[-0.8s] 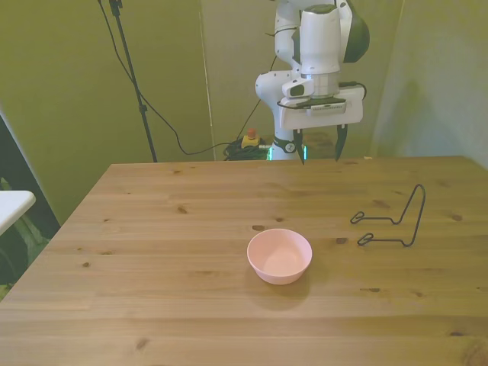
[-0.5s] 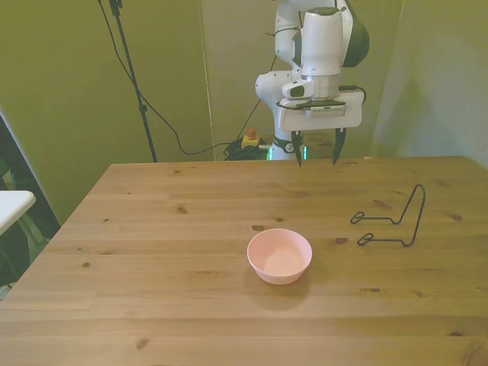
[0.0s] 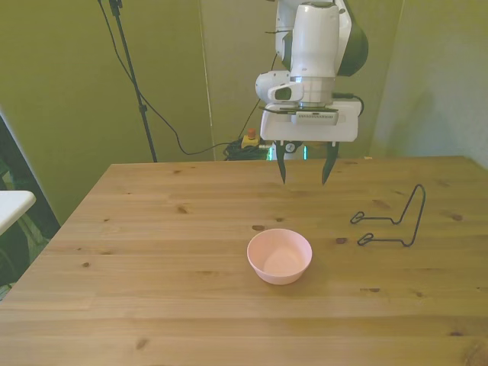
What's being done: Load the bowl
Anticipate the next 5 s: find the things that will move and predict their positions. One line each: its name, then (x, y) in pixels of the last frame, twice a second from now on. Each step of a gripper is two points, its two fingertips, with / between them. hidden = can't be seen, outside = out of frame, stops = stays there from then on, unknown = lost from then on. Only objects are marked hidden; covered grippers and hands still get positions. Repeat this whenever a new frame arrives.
pink bowl: (279, 256) (279, 256) (279, 256) (277, 256) (274, 255) (271, 252) (298, 226) (350, 191) (379, 196) (389, 203) (390, 209)
gripper: (285, 180)/(321, 181) (288, 224)/(329, 228) (284, 249)/(324, 255) (278, 252)/(313, 258) (285, 255)/(303, 258) (294, 256)/(298, 257) (327, 229)/(327, 229) (376, 180)/(376, 180) (400, 178)/(400, 178) (408, 186)/(408, 186) (412, 189)/(412, 189)

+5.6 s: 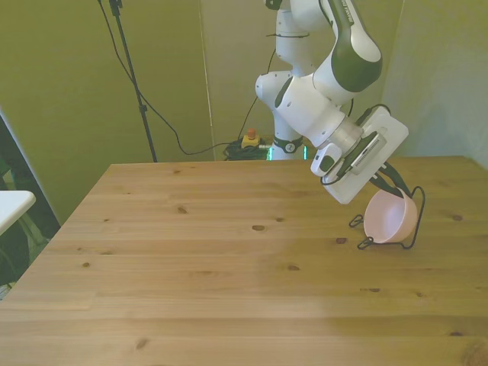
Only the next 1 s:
gripper: (406, 197)/(406, 197) (405, 195)/(411, 188) (374, 171)/(397, 155)

